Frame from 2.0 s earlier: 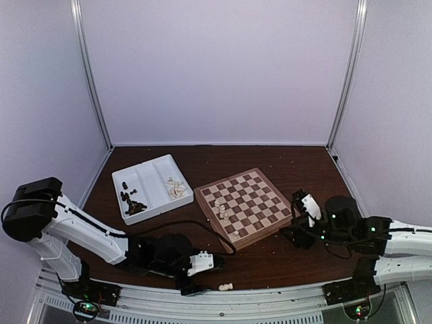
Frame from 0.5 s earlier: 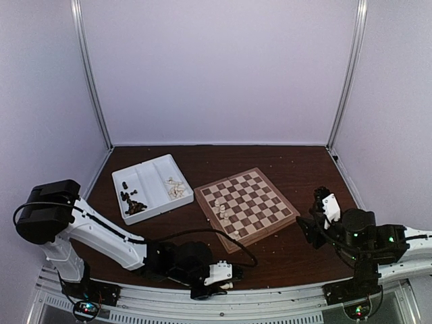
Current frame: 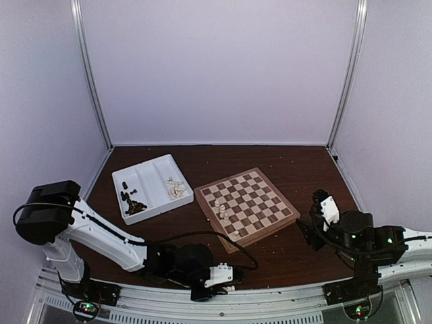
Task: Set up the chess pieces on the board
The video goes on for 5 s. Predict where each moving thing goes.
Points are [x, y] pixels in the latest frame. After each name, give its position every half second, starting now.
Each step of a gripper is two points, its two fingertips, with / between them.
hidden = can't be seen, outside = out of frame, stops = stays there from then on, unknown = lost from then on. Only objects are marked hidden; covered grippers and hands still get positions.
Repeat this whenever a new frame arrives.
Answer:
white chess knight: [228, 289] [225, 266] [221, 215] [239, 190] [236, 195] hidden hidden hidden [248, 211] [242, 211] [232, 212]
robot's left gripper: [226, 287]/[226, 291] [220, 272]/[221, 276] [215, 218]/[218, 221] [234, 190]/[237, 192] [230, 202]/[233, 203] [227, 204]/[230, 205] [226, 209]/[228, 210] [211, 207]/[220, 210] [177, 197]/[196, 207] [180, 196]/[192, 203] [216, 191]/[222, 202]
robot's right gripper: [297, 221]/[309, 213] [294, 223]/[306, 214] [293, 224]/[305, 215] [283, 225]/[297, 212] [251, 210]/[261, 187] [233, 218]/[235, 194] [232, 211]/[232, 206] [239, 211]/[240, 207] [255, 216]/[257, 212] [237, 219]/[238, 216] [226, 222]/[228, 219]

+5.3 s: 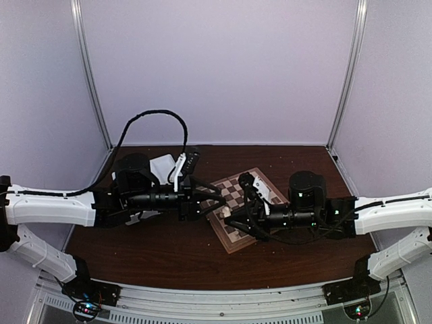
white chess knight: [226, 213] [225, 211] hidden hidden [220, 221] [222, 223] [227, 225] stops
robot's left gripper: [221, 192]/[225, 201] [223, 203]/[225, 212] [224, 209]/[225, 214] [223, 213]/[224, 216] [221, 211]/[222, 213] [225, 217]/[226, 219] [229, 219]/[230, 221] [231, 222]/[232, 224] stops
robot's right gripper: [225, 221]/[226, 218] [223, 220]/[225, 217] [220, 223]/[221, 220] [219, 225]/[221, 221] [243, 231]/[253, 213] [291, 217]/[314, 204] [294, 218]/[318, 206] stops

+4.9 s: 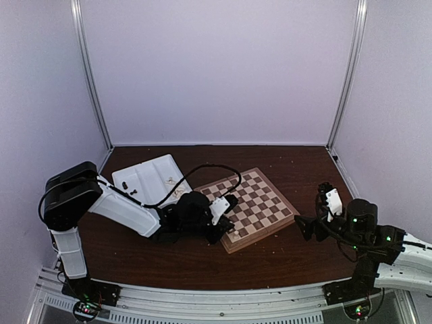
white chess pawn: [171, 194] [171, 194] hidden [171, 194] [171, 194] [171, 194] [171, 194] hidden hidden hidden [160, 201]
robot's left gripper: [230, 222]/[233, 226] [228, 224]/[232, 229] [216, 221]/[222, 228] [180, 187]/[192, 191] [166, 180]/[176, 180] [172, 184]/[177, 184] [171, 187]/[177, 188] [172, 190]/[177, 191] [169, 190]/[172, 191] [165, 200]/[168, 201] [161, 201]/[164, 201]

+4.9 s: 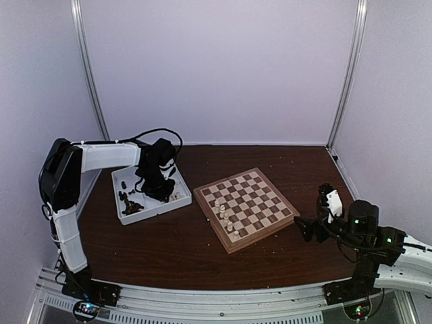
white chess pawn: [163, 201] [157, 200] [174, 200] [209, 205] [233, 195] [240, 189] [239, 188] [238, 187] [241, 188] [255, 201] [256, 222]
robot's left gripper: [164, 200]/[167, 201] [155, 200]/[158, 201] [171, 198]/[174, 197] [210, 197]/[211, 194] [238, 189]/[239, 186] [238, 185]/[239, 182] [238, 185]/[239, 181] [238, 184]/[239, 181] [235, 189]/[238, 178] [192, 175]/[203, 170] [182, 187]/[192, 198]
robot's right gripper: [295, 219]/[317, 206] [295, 219]/[317, 206] [279, 217]/[299, 202] [239, 215]/[258, 199] [234, 197]/[250, 189] [242, 184]/[252, 183] [238, 189]/[244, 189] [236, 190]/[239, 190] [241, 190]/[242, 190] [257, 202]/[259, 202] [258, 226]/[260, 225]

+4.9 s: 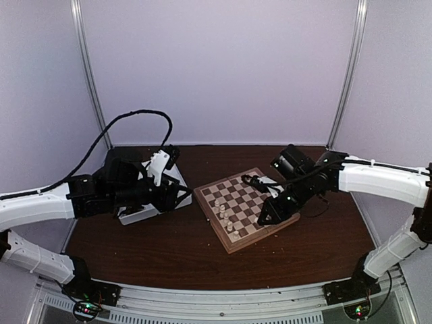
white chess pawn: [257, 221] [248, 222] hidden hidden hidden [237, 205] [232, 202] [232, 202] [232, 197] hidden hidden
robot's left gripper: [179, 183]/[190, 191] [206, 211]/[207, 230] [229, 215]/[227, 236] [232, 214]/[231, 230] [232, 220]/[231, 225] [230, 208]/[231, 214] [233, 200]/[235, 205] [233, 200]/[235, 206] [228, 194]/[234, 209] [183, 184]/[198, 196] [153, 190]/[177, 201]
robot's right gripper: [260, 223]/[262, 222] [251, 225]/[253, 225] [241, 224]/[243, 223] [234, 226]/[235, 225] [232, 225]/[234, 225] [232, 221]/[239, 219] [236, 204]/[242, 203] [234, 201]/[238, 200] [235, 200]/[236, 199] [233, 190]/[235, 189] [244, 205]/[246, 203]

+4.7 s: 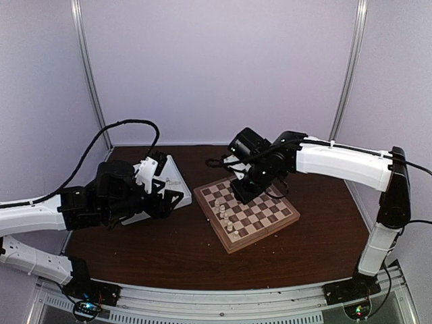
robot's left gripper: [164, 185]/[182, 195] [150, 193]/[175, 204] [153, 192]/[178, 203] [152, 193]/[178, 205] [152, 194]/[177, 206] [151, 193]/[176, 204] [150, 186]/[170, 188] [158, 187]/[172, 185] [163, 186]/[173, 183] [166, 188]/[174, 186] [168, 191]/[173, 189]
robot's right gripper: [238, 197]/[240, 196] [248, 214]/[250, 213] [246, 225]/[248, 223] [243, 229]/[245, 227] [241, 232]/[246, 227] [245, 223]/[251, 218] [275, 215]/[282, 209] [288, 222]/[295, 216] [295, 222]/[302, 216] stops

